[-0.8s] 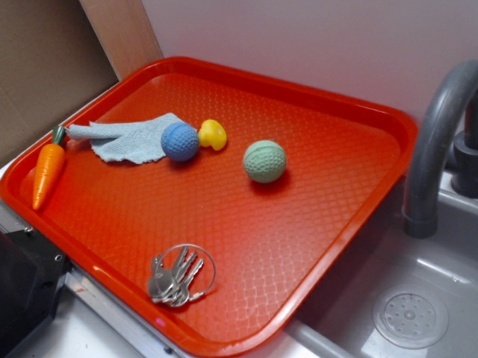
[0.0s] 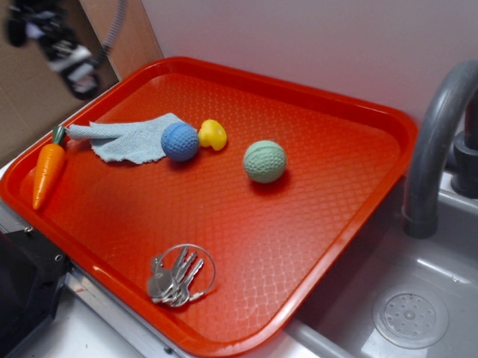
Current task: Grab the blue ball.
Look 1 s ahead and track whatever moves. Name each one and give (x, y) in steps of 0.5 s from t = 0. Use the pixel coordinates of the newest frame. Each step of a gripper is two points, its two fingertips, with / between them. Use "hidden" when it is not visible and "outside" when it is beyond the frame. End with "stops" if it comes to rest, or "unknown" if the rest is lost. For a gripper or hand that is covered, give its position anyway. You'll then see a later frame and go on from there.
robot's right gripper: (67, 58)/(91, 83) (163, 110)/(176, 132) (178, 131)/(187, 149)

